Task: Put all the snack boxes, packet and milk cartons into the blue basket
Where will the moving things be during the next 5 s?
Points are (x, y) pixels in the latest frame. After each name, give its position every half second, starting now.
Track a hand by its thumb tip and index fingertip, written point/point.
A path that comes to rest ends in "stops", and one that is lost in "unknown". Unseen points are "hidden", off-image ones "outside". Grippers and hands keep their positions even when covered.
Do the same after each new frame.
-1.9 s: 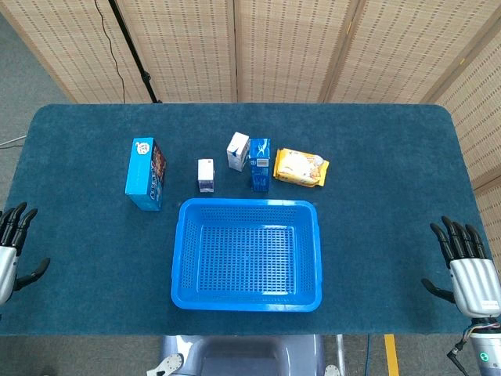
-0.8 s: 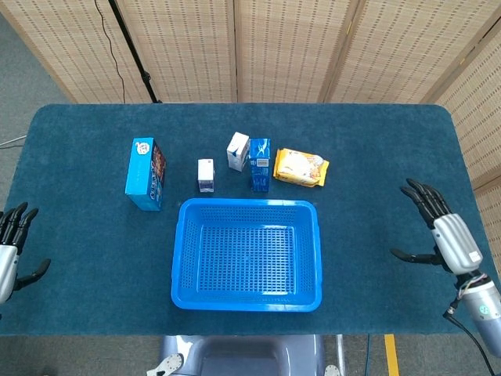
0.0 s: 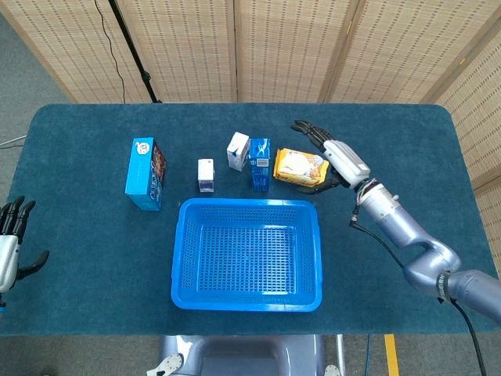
slim blue biscuit box: (260, 164) (260, 164) (261, 168) (259, 166) (269, 191) (278, 235) (275, 256) (255, 261) (239, 253) stops
left robot hand: (48, 251)/(34, 201) (45, 248)/(31, 198) (40, 246)/(25, 196) (40, 246)/(24, 197) (43, 248)/(28, 198) stops
right robot hand: (298, 190)/(291, 127) (268, 178)/(261, 120) (256, 173)/(255, 137) (257, 172)/(256, 139) (269, 203)/(264, 167) (278, 251)/(262, 220) (278, 273)/(255, 248) (262, 281)/(222, 247) (254, 269)/(207, 224) (297, 206)/(272, 148) (295, 183)/(281, 128)

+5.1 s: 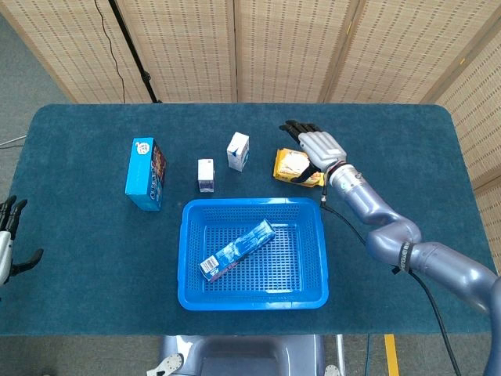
yellow snack packet: (301, 168) (301, 168) (300, 169) (299, 171) (302, 166) (288, 208) (278, 235) (275, 261) (267, 261) (261, 266) (261, 266)
left robot hand: (42, 250)/(27, 201) (37, 246)/(20, 198) (37, 245)/(20, 197) (38, 246)/(21, 197) (39, 248)/(23, 199) (41, 249)/(25, 200) (38, 251)/(22, 201) (39, 250)/(22, 201) (41, 251)/(26, 201) (51, 246)/(41, 197) (68, 224)/(71, 175)
right robot hand: (292, 181)/(279, 127) (294, 183)/(284, 135) (297, 187)/(285, 144) (292, 181)/(285, 149) (296, 180)/(286, 145) (288, 224)/(267, 190) (281, 253)/(254, 222) (281, 282)/(245, 255) (279, 283)/(236, 244) (300, 276)/(265, 231) (362, 249)/(353, 193)

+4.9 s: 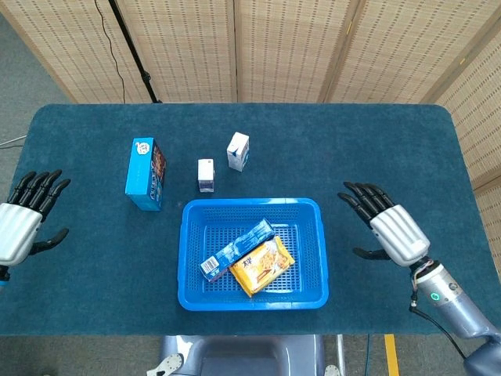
large blue and brown cookie box: (146, 174) (146, 174) (146, 174) (146, 174) (145, 173) (143, 167) (186, 181) (229, 205) (264, 232) (276, 243) (279, 260)
left robot hand: (67, 230)/(70, 180) (69, 202)/(76, 154) (95, 193)/(118, 156) (113, 185)/(146, 157) (128, 188)/(163, 166) (128, 186)/(149, 172) (155, 202)/(178, 186) (190, 225)/(215, 209) (229, 247)/(256, 234) (246, 255)/(277, 235) (227, 257)/(258, 211)
right robot hand: (353, 250)/(338, 194) (398, 246)/(410, 188) (406, 240)/(424, 182) (411, 236)/(431, 179) (417, 235)/(439, 177) (415, 236)/(437, 178) stops

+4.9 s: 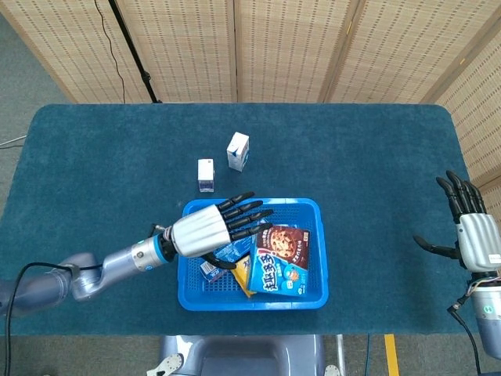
small white and purple milk carton: (206, 175) (206, 175) (206, 175) (206, 175) (206, 175) (206, 175) (206, 173) (205, 165) (210, 188) (212, 216) (214, 234)
left robot hand: (236, 266)/(272, 225) (193, 220)/(205, 157) (192, 194)/(196, 138) (191, 186)/(194, 135) (193, 190)/(202, 141) (198, 190)/(210, 147) (198, 186)/(213, 155) (196, 179)/(211, 147) (200, 200)/(219, 170) (200, 227)/(223, 197) (197, 213)/(224, 165)
right robot hand: (414, 237)/(437, 178) (408, 240)/(427, 181) (409, 238)/(430, 179) (410, 236)/(431, 177) (411, 235)/(432, 176) (410, 235)/(431, 176) (410, 235)/(430, 177) (407, 237)/(426, 179) stops

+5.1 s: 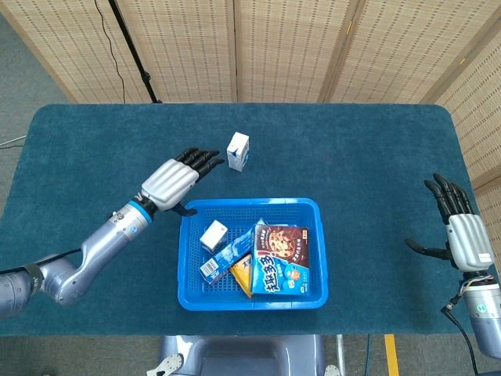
white and blue milk carton: (238, 151) (238, 151) (238, 151) (238, 151) (239, 152) (244, 145) (250, 162) (219, 198) (210, 243) (214, 265) (226, 276)
left robot hand: (196, 211)/(224, 161) (202, 167)/(224, 116) (221, 166)/(244, 118) (230, 168)/(253, 124) (234, 167)/(252, 136) (241, 156)/(256, 130) (243, 173)/(263, 148) (207, 209)/(232, 185) (197, 251)/(226, 232) (201, 272)/(237, 248) (186, 252)/(220, 215)
right robot hand: (406, 240)/(425, 181) (407, 237)/(427, 179) (412, 233)/(434, 175) (416, 230)/(439, 173) (417, 230)/(439, 172) (414, 231)/(436, 173) (409, 235)/(429, 177) (405, 238)/(423, 180) stops

